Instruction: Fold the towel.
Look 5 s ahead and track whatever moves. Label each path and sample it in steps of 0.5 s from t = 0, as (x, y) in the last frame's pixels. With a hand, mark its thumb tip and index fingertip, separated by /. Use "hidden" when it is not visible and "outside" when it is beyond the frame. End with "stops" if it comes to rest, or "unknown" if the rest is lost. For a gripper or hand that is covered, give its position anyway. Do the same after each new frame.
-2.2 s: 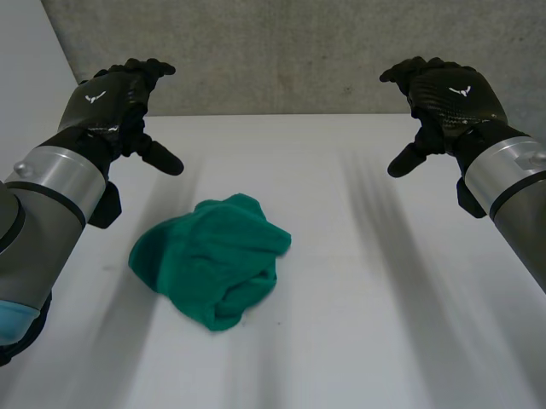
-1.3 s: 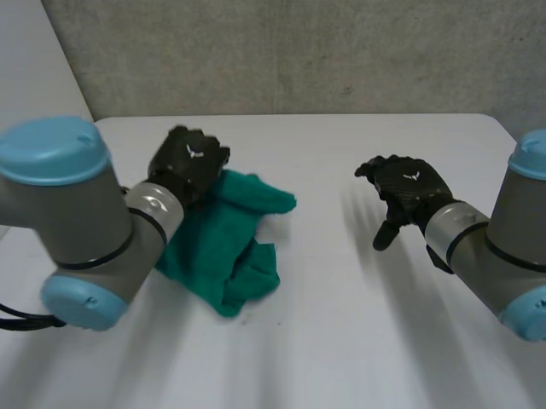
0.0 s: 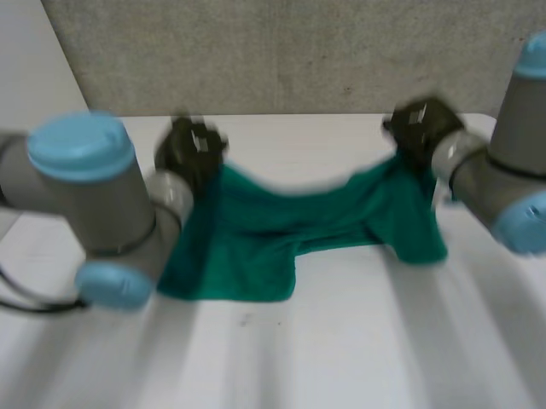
green towel: (294, 228) (283, 214) (277, 211) (275, 215) (273, 220) (279, 221) (288, 221) (287, 221) (303, 191) (284, 173) (282, 98)
left hand: (212, 176)/(224, 152) (198, 215)/(207, 188) (185, 236)/(193, 209) (172, 247)/(182, 220) (160, 258)/(171, 231) (154, 241)/(165, 217) (150, 218)/(160, 196) (148, 213)/(157, 191) (115, 164)/(123, 139) (132, 243)/(147, 215) (113, 159)/(124, 135)
right hand: (407, 162)/(392, 139) (399, 211)/(381, 186) (396, 236)/(376, 209) (396, 245)/(376, 215) (397, 254)/(376, 222) (415, 237)/(395, 199) (437, 213)/(418, 169) (421, 233)/(404, 210) (465, 146)/(450, 128) (468, 231)/(443, 213) (450, 158)/(436, 133)

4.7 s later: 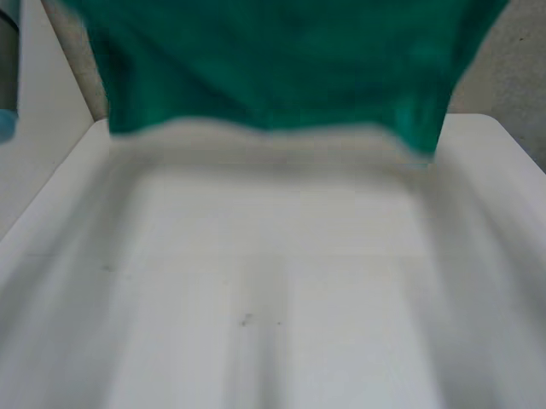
green towel: (283, 56) (280, 130) (275, 201) (281, 204) (282, 200) (286, 151) (289, 118) (288, 190) (292, 236) (294, 229) (294, 225)
left hand: outside (118, 178)/(128, 152) (135, 254)/(143, 225) (122, 264)/(131, 237) (111, 249)/(123, 227) (87, 147)/(98, 123) (74, 75)/(84, 49) (118, 218)/(130, 189) (121, 242)/(136, 218) (158, 208)/(178, 164) (153, 207)/(167, 140)
right hand: outside (450, 171)/(436, 148) (454, 228)/(442, 211) (468, 236)/(455, 218) (475, 235)/(460, 217) (500, 135)/(487, 115) (515, 65)/(502, 42) (467, 212)/(448, 190) (478, 245)/(453, 222) (440, 202)/(423, 174) (451, 227)/(431, 184)

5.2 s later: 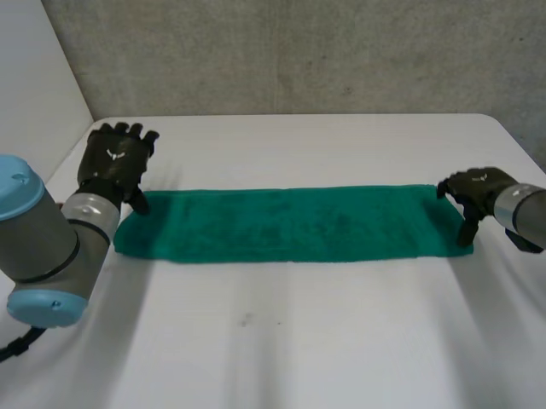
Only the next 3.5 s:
green towel: (294, 225) (306, 225) (305, 229) (299, 235) (296, 238) (296, 238) (296, 238) (266, 228)
left hand: (145, 211)/(156, 135) (146, 223)/(158, 150) (161, 221)/(174, 145) (179, 214)/(195, 135) (195, 228)/(210, 151) (202, 263)/(215, 192) (190, 261)/(205, 186) (170, 235)/(178, 154)
right hand: (462, 245)/(439, 195) (480, 245)/(469, 223) (423, 247)/(408, 215) (348, 249)/(324, 198) (335, 251)/(309, 200) (399, 255)/(380, 227) (391, 267)/(372, 243) (252, 253)/(224, 222)

